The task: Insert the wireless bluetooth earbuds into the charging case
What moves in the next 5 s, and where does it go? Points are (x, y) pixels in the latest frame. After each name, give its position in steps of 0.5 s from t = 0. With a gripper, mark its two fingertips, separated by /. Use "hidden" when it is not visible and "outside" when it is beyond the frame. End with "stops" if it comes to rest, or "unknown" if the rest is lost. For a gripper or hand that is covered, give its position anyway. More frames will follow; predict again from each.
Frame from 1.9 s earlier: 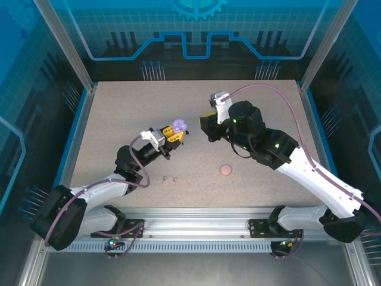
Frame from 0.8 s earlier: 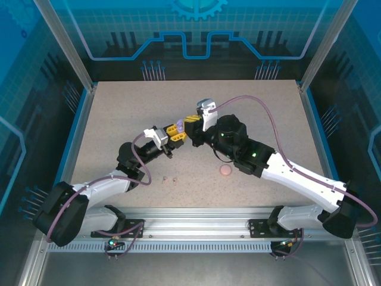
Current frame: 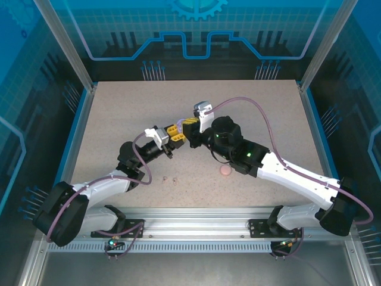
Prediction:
purple charging case: (183, 125) (184, 125) (185, 126) (187, 128) (183, 131) (169, 132) (157, 132) hidden hidden (161, 150) (161, 150)
robot's left gripper: (184, 128)/(187, 132) (185, 128)/(187, 132) (185, 128)/(188, 131) (187, 129)/(189, 133) (188, 130)/(190, 133) (170, 127)/(173, 128) (158, 139)/(160, 138) (164, 148)/(167, 147) (162, 152)/(164, 151) (154, 148)/(161, 144) (148, 133)/(156, 129)
robot's right gripper: (184, 123)/(185, 122) (181, 127)/(193, 121) (188, 100)/(202, 96) (183, 112)/(188, 111) (194, 122)/(199, 121) (208, 135)/(218, 134) (205, 151)/(218, 151) (206, 147)/(220, 147) (213, 150)/(228, 150) (217, 159)/(235, 156) (217, 166)/(235, 160)

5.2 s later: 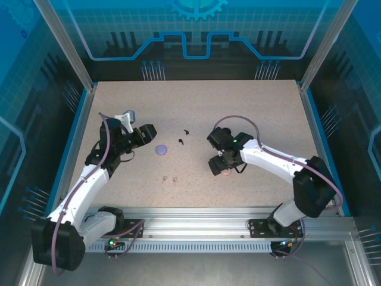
pink charging case: (226, 170) (226, 170) (226, 170) (225, 169) (222, 165) (201, 121) (195, 121) stops
robot's left gripper: (148, 132)/(156, 128) (148, 130)/(156, 127) (152, 131)/(161, 128) (154, 131)/(163, 129) (161, 129)/(170, 127) (176, 135)/(183, 136) (185, 131)/(190, 134) (188, 125)/(192, 128) (189, 124)/(193, 127) stops
robot's right gripper: (217, 169)/(233, 161) (217, 170)/(233, 164) (220, 171)/(232, 167) (220, 171)/(229, 168) (214, 161)/(223, 160) (199, 119)/(207, 122) (192, 114)/(200, 119) (190, 115)/(197, 121) stops

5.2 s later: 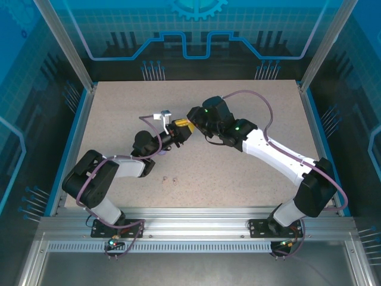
pink charging case: (192, 120) (192, 119) (192, 118) (193, 115) (195, 114) (193, 113) (189, 113) (192, 118) stops
robot's left gripper: (191, 121)/(194, 124) (191, 120)/(193, 122) (191, 120)/(193, 121) (191, 118)/(193, 119) (190, 115)/(192, 116) (192, 116)/(193, 117) (186, 115)/(187, 116) (189, 121)/(189, 121) stops
robot's right gripper: (191, 115)/(197, 121) (190, 113)/(196, 120) (191, 113)/(197, 119) (191, 111)/(196, 118) (191, 108)/(195, 115) (202, 103)/(209, 116) (212, 107)/(224, 111) (197, 118)/(207, 114) (194, 120)/(201, 116) (203, 119)/(210, 117) (203, 118)/(208, 117)

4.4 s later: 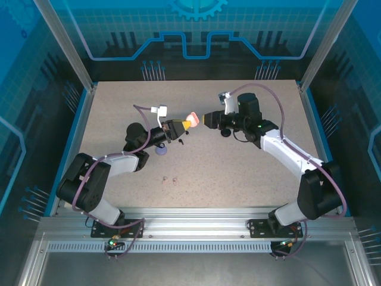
pink charging case: (192, 120) (192, 119) (192, 118) (192, 118) (192, 117) (194, 112) (201, 101) (204, 99) (201, 99) (197, 101) (194, 103)
robot's left gripper: (189, 122)/(190, 123) (189, 122)/(190, 122) (189, 121)/(189, 122) (189, 120)/(190, 121) (189, 120)/(190, 121) (188, 118)/(189, 119) (180, 105)/(183, 106) (186, 95)/(190, 99) (189, 105)/(191, 108) stops
robot's right gripper: (203, 118)/(210, 116) (204, 118)/(209, 117) (199, 120)/(203, 119) (197, 118)/(200, 118) (197, 118)/(197, 118) (197, 116)/(197, 116) (208, 103)/(208, 103) (211, 98)/(211, 98) (209, 98)/(209, 98) (201, 101)/(201, 101) (198, 102)/(198, 102)

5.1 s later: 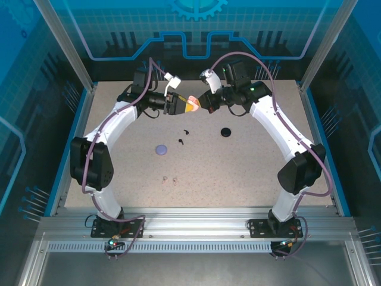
pink charging case: (193, 104) (193, 104) (190, 105) (168, 97) (146, 89) (138, 87) (134, 84) stops
robot's left gripper: (192, 106)/(193, 108) (192, 108)/(193, 109) (190, 109)/(190, 110) (167, 98)/(168, 98) (147, 92)/(150, 92) (138, 91)/(140, 90) (136, 88)/(138, 87) stops
robot's right gripper: (198, 102)/(198, 102) (198, 102)/(198, 102) (197, 105)/(207, 101) (183, 135)/(195, 132) (162, 167)/(174, 168) (160, 177)/(169, 179) (161, 177)/(168, 178) (162, 177)/(169, 178) (163, 177)/(168, 178) (164, 178)/(167, 178) (165, 174)/(168, 174)

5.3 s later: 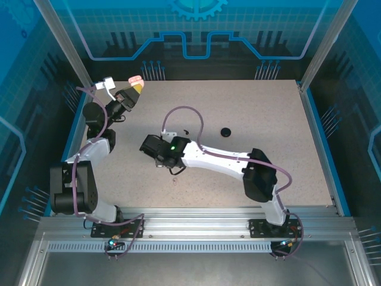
pink charging case: (136, 82) (153, 92) (173, 106) (179, 112) (178, 114) (178, 115) (179, 115) (179, 116) (179, 115) (177, 114) (172, 111)
robot's left gripper: (139, 86)/(140, 86) (155, 95)/(156, 96) (176, 110)/(177, 113) (179, 114)/(181, 118) (177, 117)/(179, 121) (176, 115)/(179, 119) (178, 117)/(181, 121) (179, 118)/(181, 122) (179, 118)/(182, 122) (178, 116)/(181, 120) (175, 113)/(178, 117)
robot's right gripper: (166, 157)/(169, 157) (190, 118)/(194, 118) (187, 96)/(191, 95) (178, 99)/(181, 97) (176, 105)/(178, 103) (176, 110)/(178, 108) (176, 110)/(178, 109) (178, 113)/(180, 111) (177, 114)/(178, 113) (169, 120)/(180, 109) (196, 100)/(212, 94)

